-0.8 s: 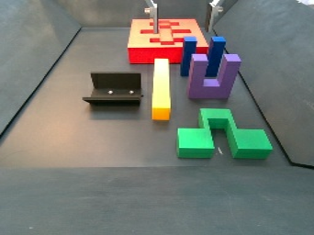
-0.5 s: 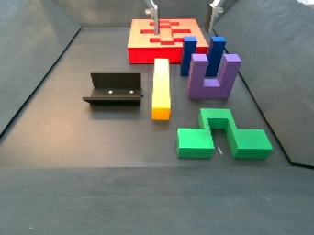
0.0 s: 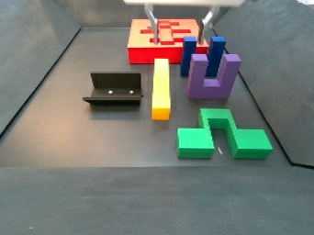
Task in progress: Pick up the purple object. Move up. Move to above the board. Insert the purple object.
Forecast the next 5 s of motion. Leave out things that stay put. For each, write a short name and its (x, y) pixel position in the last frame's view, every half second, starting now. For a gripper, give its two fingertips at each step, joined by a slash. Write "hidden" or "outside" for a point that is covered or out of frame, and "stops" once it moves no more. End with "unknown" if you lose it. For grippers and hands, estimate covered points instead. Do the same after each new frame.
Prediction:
purple U-shaped block: (213, 78) (213, 78) (213, 78) (213, 78) (213, 77) (212, 75) (211, 73) (209, 71) (211, 57) (222, 15) hidden
gripper: (155, 41)/(197, 42) (160, 48)/(200, 50) (170, 52)/(209, 52) (173, 63)/(210, 63) (175, 70)/(211, 69) (184, 69)/(200, 69) (183, 67)/(199, 67) (184, 62)/(199, 63) (183, 50)/(200, 50) (191, 3)/(211, 3) outside

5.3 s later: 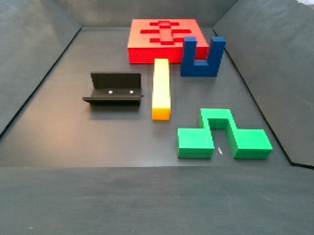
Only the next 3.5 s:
gripper: outside outside outside outside outside outside outside/(158, 0) (148, 4)/(159, 4)

